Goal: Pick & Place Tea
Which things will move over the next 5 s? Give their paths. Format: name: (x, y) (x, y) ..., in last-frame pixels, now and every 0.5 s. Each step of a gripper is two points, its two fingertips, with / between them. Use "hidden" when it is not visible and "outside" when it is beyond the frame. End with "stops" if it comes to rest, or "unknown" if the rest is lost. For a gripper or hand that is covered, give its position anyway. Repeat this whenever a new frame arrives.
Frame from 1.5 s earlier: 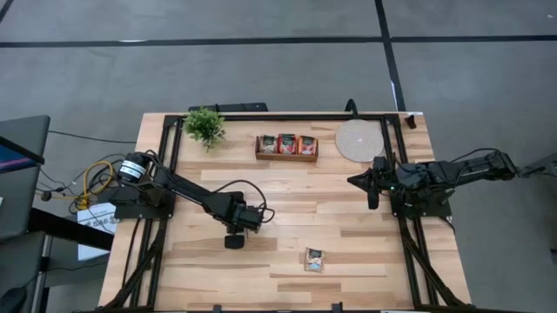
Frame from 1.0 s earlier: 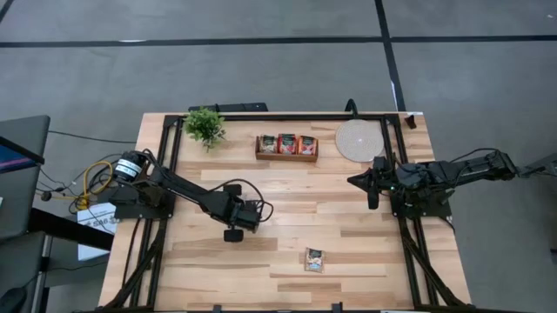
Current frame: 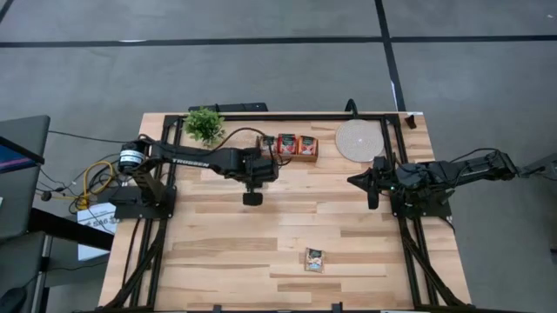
robot's left gripper: (260, 177)/(260, 179) (259, 171)/(259, 172) (261, 167)/(261, 175) (256, 168)/(257, 176) (254, 173)/(256, 179) (256, 174)/(256, 174) (268, 141)/(268, 141) (266, 135)/(266, 135) (262, 135)/(262, 135) (264, 138)/(264, 138) (263, 139)/(264, 142)

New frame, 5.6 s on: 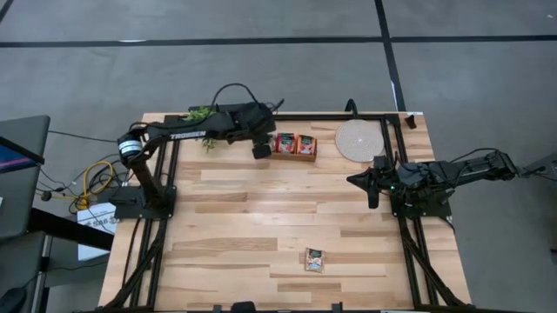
robot's left gripper: (263, 126)/(266, 134) (269, 125)/(272, 132) (271, 133)/(274, 140) (271, 127)/(274, 134) (268, 122)/(272, 129) (253, 137)/(256, 144) (233, 174)/(238, 180) (223, 187)/(228, 191) (224, 184)/(228, 189) stops
robot's right gripper: (346, 180)/(346, 180) (346, 179)/(346, 179) (346, 178)/(346, 178) (347, 178)/(347, 178) (347, 178)/(347, 178) (346, 178)/(346, 178) (337, 203)/(337, 203) (323, 241)/(323, 241) (307, 239)/(307, 239) (320, 225)/(320, 225) (322, 233)/(322, 229)

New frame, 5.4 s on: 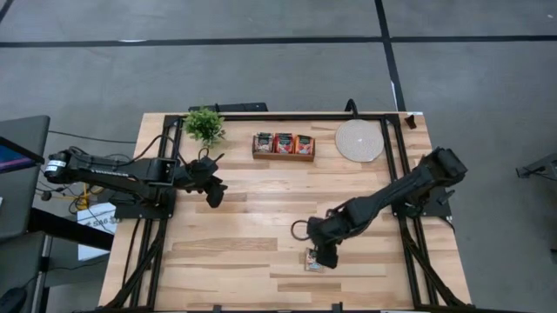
light blue and tan tea packet: (314, 260) (314, 260) hidden hidden hidden hidden (258, 190) stops
robot's left gripper: (224, 182)/(228, 187) (224, 181)/(228, 187) (223, 182)/(227, 187) (224, 181)/(228, 187) (228, 190)/(231, 196) (239, 187)/(240, 192) (246, 180)/(247, 186) (254, 181)/(256, 187) (259, 180)/(260, 186) (257, 174)/(259, 181) (257, 180)/(258, 186)
robot's right gripper: (320, 250)/(322, 241) (315, 258)/(317, 251) (316, 252)/(317, 249) (314, 245)/(314, 245) (306, 226)/(306, 226) (279, 198)/(279, 198) (268, 187)/(268, 187) stops

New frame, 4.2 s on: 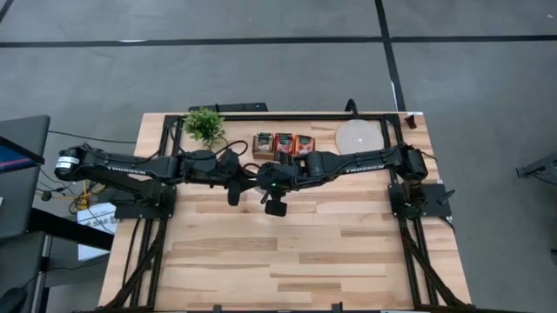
light blue and tan tea packet: (261, 187) (259, 187) (258, 188) (258, 187) (257, 188) (256, 190) (259, 172) (262, 154) (265, 139) stops
robot's left gripper: (259, 176)/(260, 182) (257, 177)/(258, 184) (257, 180)/(258, 187) (259, 179)/(260, 186) (259, 180)/(260, 184) (259, 181)/(259, 181) (259, 168)/(259, 168) (268, 143)/(268, 143) (265, 130)/(265, 130) stops
robot's right gripper: (266, 186)/(266, 186) (265, 188)/(265, 188) (263, 185)/(263, 185) (263, 182)/(263, 182) (263, 184)/(263, 184) (263, 184)/(263, 184) (293, 194)/(293, 188) (319, 206)/(320, 199) (328, 204)/(330, 198) (326, 198)/(328, 193) (325, 198)/(328, 193)

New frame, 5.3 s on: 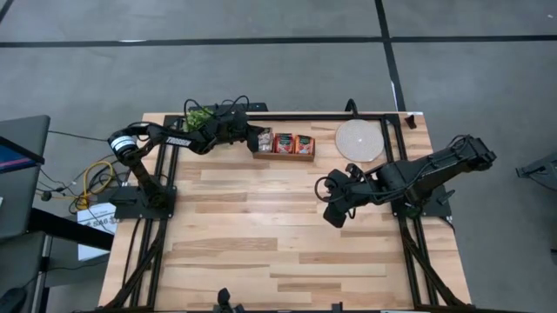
robot's left gripper: (264, 128)/(264, 129) (263, 127)/(266, 130) (269, 129)/(272, 132) (264, 129)/(267, 133) (262, 134)/(265, 138) (260, 139)/(263, 143) (262, 128)/(265, 133) (248, 129)/(250, 134) (224, 146)/(227, 149) (198, 148)/(199, 151) (210, 154)/(211, 156)
robot's right gripper: (325, 198)/(328, 193) (324, 199)/(327, 193) (324, 198)/(327, 193) (324, 198)/(327, 193) (323, 199)/(326, 193) (322, 199)/(325, 193) (322, 199)/(325, 194) (339, 186)/(342, 180) (340, 170)/(340, 164) (353, 170)/(353, 166) (356, 177)/(356, 172)

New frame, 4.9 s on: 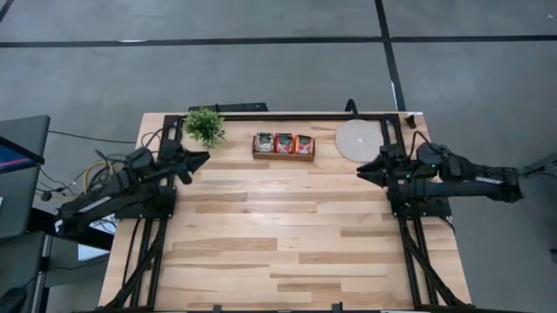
robot's left gripper: (208, 152)/(209, 155) (214, 161)/(215, 164) (216, 182)/(214, 188) (221, 180)/(220, 185) stops
robot's right gripper: (356, 174)/(355, 170) (354, 187)/(353, 183) (349, 201)/(347, 196) (357, 195)/(355, 190) (353, 203)/(351, 198) stops

